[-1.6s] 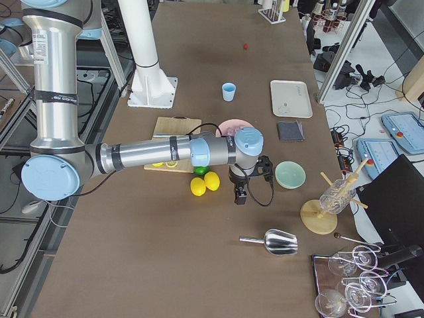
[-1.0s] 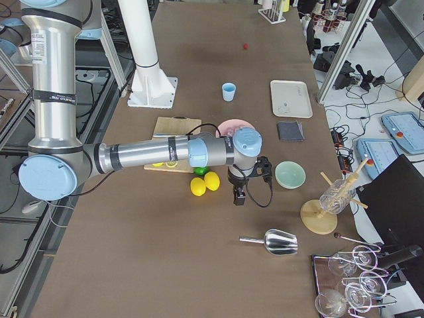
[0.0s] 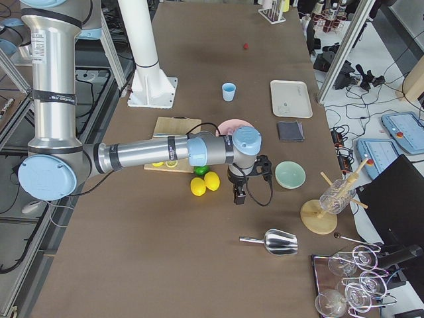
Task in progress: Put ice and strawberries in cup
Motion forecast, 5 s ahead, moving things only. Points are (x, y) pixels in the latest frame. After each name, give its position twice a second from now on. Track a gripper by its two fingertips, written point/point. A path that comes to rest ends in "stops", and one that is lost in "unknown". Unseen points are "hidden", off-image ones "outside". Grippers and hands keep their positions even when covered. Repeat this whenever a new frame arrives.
robot's right gripper: (232, 180)/(236, 200) (232, 179)/(237, 200) (232, 179)/(237, 200) (233, 177)/(237, 198) (234, 171)/(239, 192) (234, 156)/(240, 175) (233, 134)/(238, 150) (230, 125)/(235, 137) (227, 128)/(231, 138) (229, 132)/(233, 141) (231, 133)/(234, 141)

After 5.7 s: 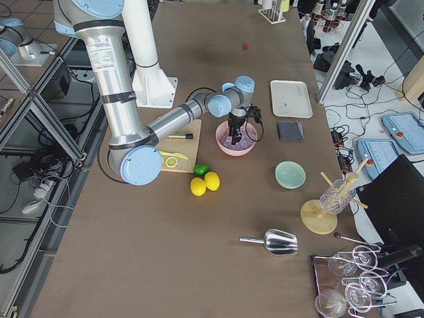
clear ice cube: (235, 142) (235, 142) (235, 141) (234, 135) (232, 114) (229, 93) (225, 87) hidden hidden hidden hidden
robot's right gripper: (230, 136)/(233, 144) (230, 137)/(232, 145) (230, 139)/(231, 143) (232, 137)/(233, 140) (235, 118)/(236, 121) (229, 92)/(229, 95) (223, 82)/(223, 85) (225, 81)/(224, 83) (229, 80)/(228, 85) (231, 80)/(230, 89) (236, 94)/(233, 103)

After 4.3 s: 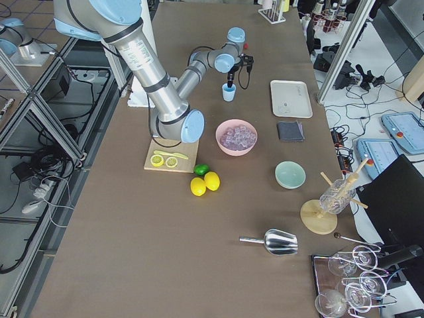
clear ice cube: (226, 139) (226, 139) (226, 139) (226, 139) (226, 139) (226, 139) (226, 139) (227, 135) (229, 126) (231, 117) (229, 90)
robot's right gripper: (230, 78)/(229, 86) (235, 89)/(233, 98) (233, 108)/(230, 117) (233, 122)/(229, 131) (232, 128)/(229, 137) (230, 129)/(227, 138) (229, 131)/(226, 139) (228, 133)/(226, 140) (228, 135)/(227, 138) (231, 113)/(230, 117) (228, 82)/(228, 85)

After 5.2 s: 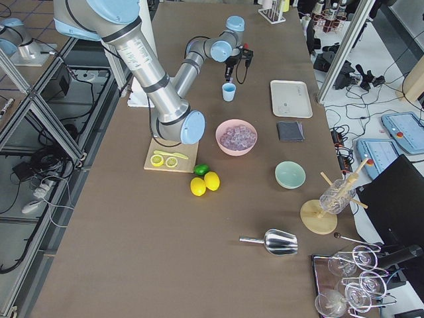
robot's right gripper: (228, 78)/(228, 81) (228, 79)/(227, 82) (227, 78)/(225, 85) (230, 77)/(227, 88) (234, 92)/(232, 105) (231, 106)/(229, 119) (239, 114)/(239, 126) (243, 116)/(244, 128) (240, 121)/(241, 133) (235, 129)/(233, 140) (227, 130)/(225, 140)

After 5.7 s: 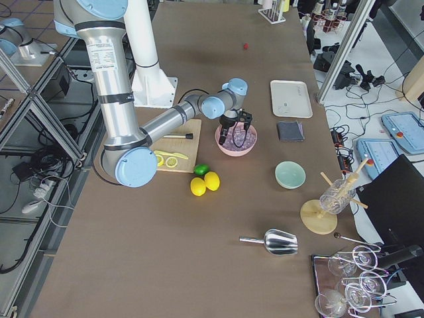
clear ice cube: (226, 144) (226, 144) (226, 144) (226, 144) (226, 144) (227, 143) (227, 141) (232, 126) (235, 112) (232, 102) (229, 92)
robot's right gripper: (222, 135)/(220, 144) (222, 135)/(221, 144) (224, 137)/(222, 144) (226, 139)/(225, 146) (227, 139)/(225, 146) (226, 141)/(225, 144) (228, 136)/(227, 140) (229, 125)/(228, 129) (236, 96)/(235, 100) (228, 79)/(228, 82) (228, 81)/(227, 84)

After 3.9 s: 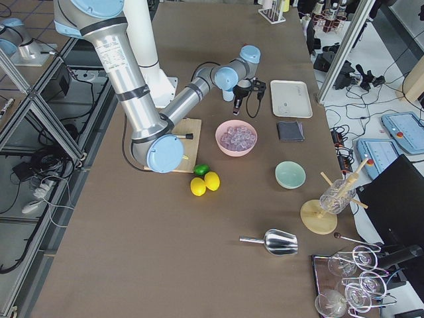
clear ice cube: (236, 113) (232, 103) (229, 93) (227, 85) hidden hidden hidden hidden hidden hidden hidden
red strawberry: (245, 46) (245, 46) (245, 46) (245, 46) (245, 46) (245, 46) (245, 46) (245, 46) (245, 46) (246, 46) (238, 54)
robot's left gripper: outside outside outside outside outside (245, 16)/(246, 21) (246, 36)/(247, 42) (245, 43)/(245, 48) stops
robot's right gripper: (236, 100)/(235, 104) (229, 79)/(228, 82) (228, 80)/(227, 84) (226, 80)/(225, 87) (236, 82)/(234, 92) (247, 103)/(247, 114) (251, 120)/(253, 132) (252, 123)/(253, 135) (253, 124)/(254, 136) (253, 123)/(254, 136) (255, 130)/(256, 143)

